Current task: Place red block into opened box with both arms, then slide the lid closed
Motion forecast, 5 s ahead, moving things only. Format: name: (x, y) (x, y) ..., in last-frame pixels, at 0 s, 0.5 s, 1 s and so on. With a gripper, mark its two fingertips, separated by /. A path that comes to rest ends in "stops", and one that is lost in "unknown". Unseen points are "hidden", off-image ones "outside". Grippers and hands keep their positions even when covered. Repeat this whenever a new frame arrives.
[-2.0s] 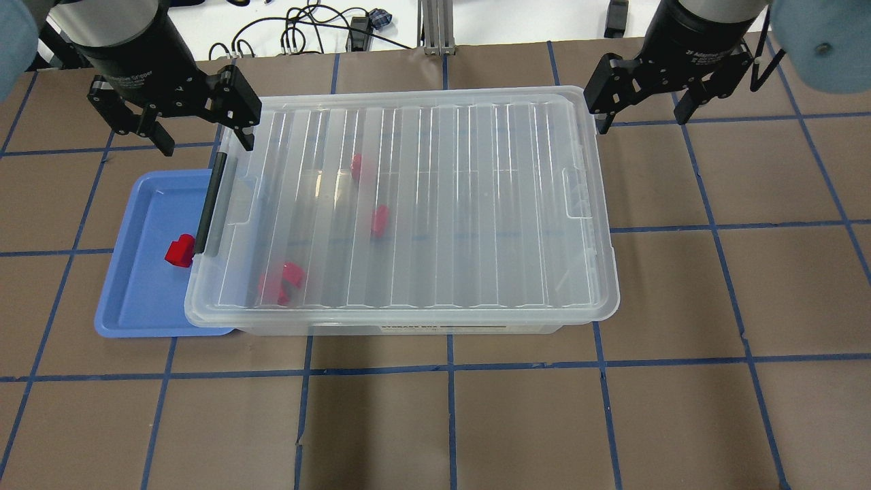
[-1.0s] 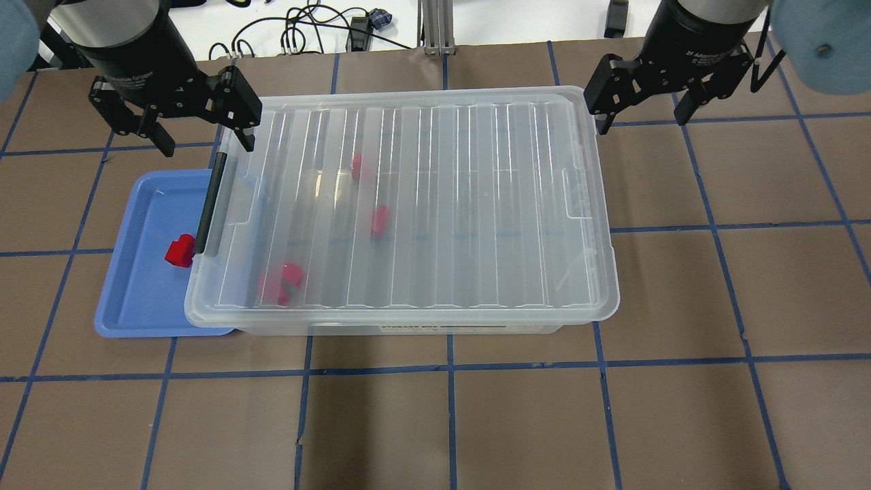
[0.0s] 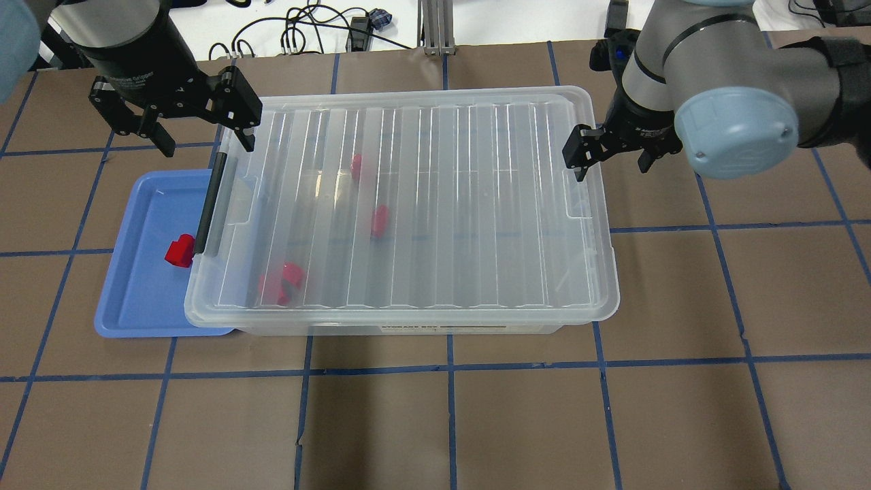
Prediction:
clear plastic lid: (404, 207) (407, 207) (429, 205) (458, 204) (487, 202) (518, 201) (538, 200) (547, 200) stops
robot's left gripper: (176, 155)/(249, 149) (176, 155)/(249, 149) (176, 155)/(248, 149) (176, 155)/(249, 149) (176, 155)/(249, 150) (176, 155)/(249, 150) (176, 156)/(249, 150) (177, 161)/(250, 155) (176, 163)/(248, 157) (170, 169)/(243, 163) (171, 179)/(247, 165)
robot's right gripper: (582, 174)/(641, 166) (589, 184)/(646, 175) (612, 185)/(671, 172) (637, 181)/(699, 165) (664, 178)/(727, 165) (694, 178)/(760, 168) (714, 178)/(780, 171) (724, 177)/(792, 171) (700, 129)/(769, 120) (623, 101)/(694, 101) (619, 126)/(693, 127)

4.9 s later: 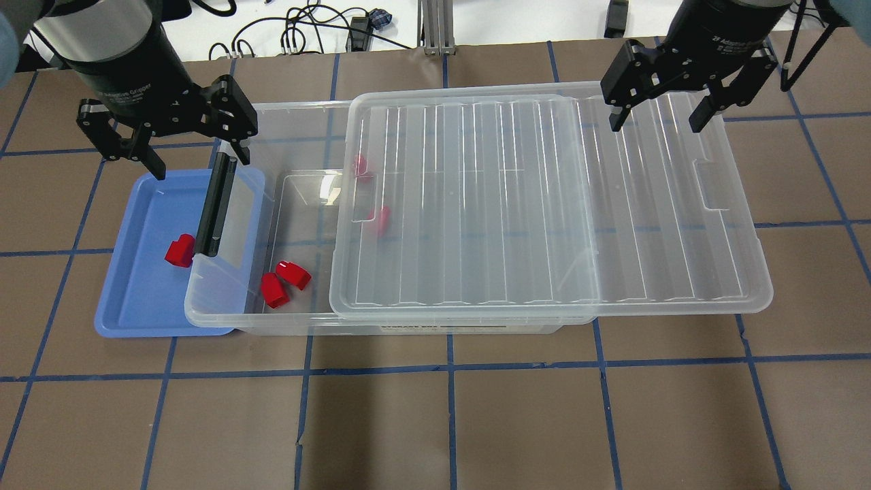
red block: (180, 250) (180, 250) (180, 250) (180, 250) (180, 250) (180, 250) (180, 250) (179, 249) (178, 243) (177, 238) (146, 208)
robot's left gripper: (168, 177)/(244, 163) (208, 178)/(276, 175) (114, 176)/(189, 176) (91, 176)/(157, 166) (135, 199)/(184, 190) (127, 261)/(176, 256) (126, 261)/(174, 262) (151, 251)/(193, 252) (178, 260)/(201, 260) (177, 247)/(194, 248) (143, 202)/(162, 202)
robot's right gripper: (616, 124)/(690, 126) (629, 132)/(705, 130) (629, 133)/(704, 131) (628, 133)/(704, 131) (628, 133)/(704, 131) (629, 133)/(704, 131) stops

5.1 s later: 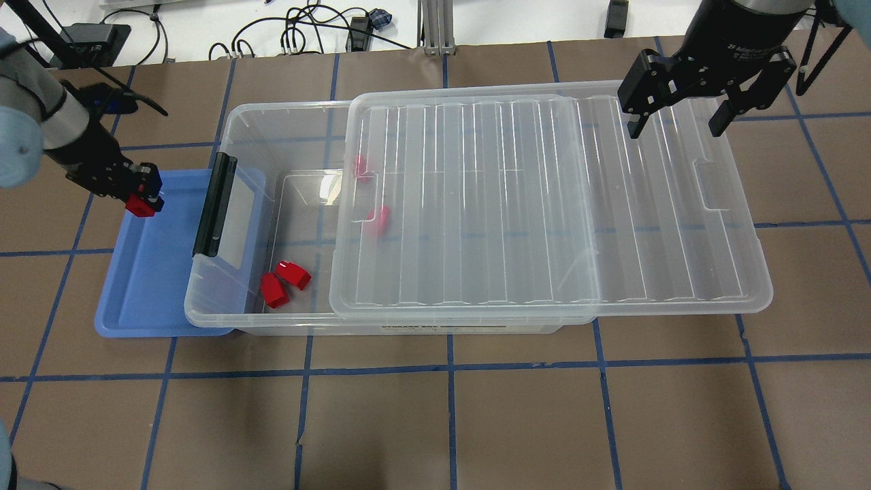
clear plastic lid: (548, 200) (548, 200) (548, 200) (548, 200) (548, 200) (548, 200) (548, 200) (548, 200) (547, 200) (536, 200) (499, 202)
red block: (142, 203) (237, 184) (291, 194) (301, 213) (310, 226) stops
robot's left gripper: (146, 192)/(165, 191) (242, 173)/(264, 170) (290, 202)/(309, 199) (297, 222)/(316, 220) (300, 228)/(318, 226) (278, 207)/(324, 202) (257, 185)/(310, 179) (228, 161)/(292, 153) (194, 143)/(267, 135) (182, 144)/(256, 137) (179, 148)/(253, 142)
robot's right gripper: (635, 132)/(710, 130) (635, 132)/(710, 131) (645, 133)/(722, 130) (663, 129)/(741, 127) (726, 123)/(806, 129) (789, 130)/(867, 134) (796, 168)/(865, 168) (772, 194)/(837, 195) (759, 201)/(822, 202) (735, 197)/(797, 196) (700, 195)/(759, 190)

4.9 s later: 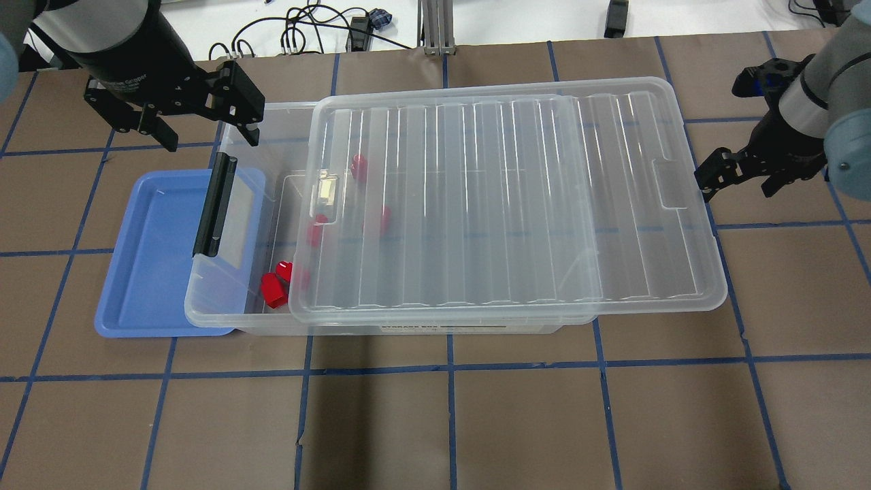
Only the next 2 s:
clear plastic lid: (505, 201) (461, 203) (434, 204) (422, 204) (412, 204)
robot's right gripper: (706, 195)/(765, 191) (663, 198)/(721, 191) (626, 200)/(684, 195) (616, 200)/(674, 195) (636, 166)/(699, 161)

